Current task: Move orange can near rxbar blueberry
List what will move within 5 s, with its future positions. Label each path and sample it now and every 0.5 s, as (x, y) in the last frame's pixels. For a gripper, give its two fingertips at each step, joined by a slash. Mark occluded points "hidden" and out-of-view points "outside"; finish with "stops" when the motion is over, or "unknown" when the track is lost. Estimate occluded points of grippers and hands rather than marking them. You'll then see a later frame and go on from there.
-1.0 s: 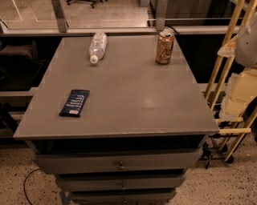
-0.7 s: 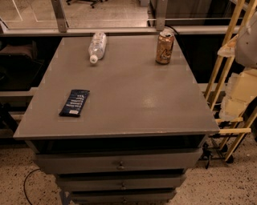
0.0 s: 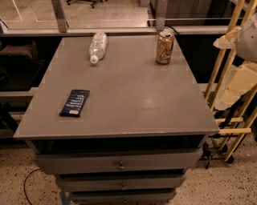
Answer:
robot gripper: (217, 107)/(214, 44) (209, 99)/(210, 40) (204, 92)/(208, 38) (200, 86)/(216, 40) (194, 75)/(220, 40) (185, 66)/(213, 39) (174, 62)/(203, 38) (163, 59)/(191, 36) (155, 54)/(180, 33) (149, 52)/(171, 31) (151, 50)/(166, 35)

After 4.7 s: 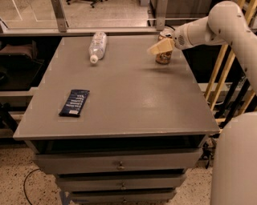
orange can: (165, 47) (165, 48) (166, 48) (167, 48) (163, 48) (155, 49) (140, 56) (128, 62) (122, 65) (111, 69) (101, 77)
robot gripper: (149, 51)/(169, 31) (153, 49)/(165, 37) (155, 48)/(164, 39) (156, 48)/(164, 39) (152, 48)/(160, 39) (145, 50)/(153, 39) (129, 58)/(139, 45) (117, 66)/(127, 50) (111, 69)/(120, 52) (100, 74)/(109, 57) (90, 83)/(99, 65)

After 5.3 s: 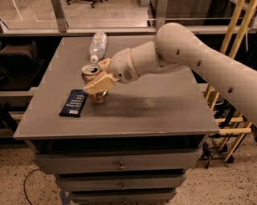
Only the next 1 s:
robot gripper: (84, 89)/(93, 71) (84, 95)/(92, 68) (85, 100)/(91, 65)

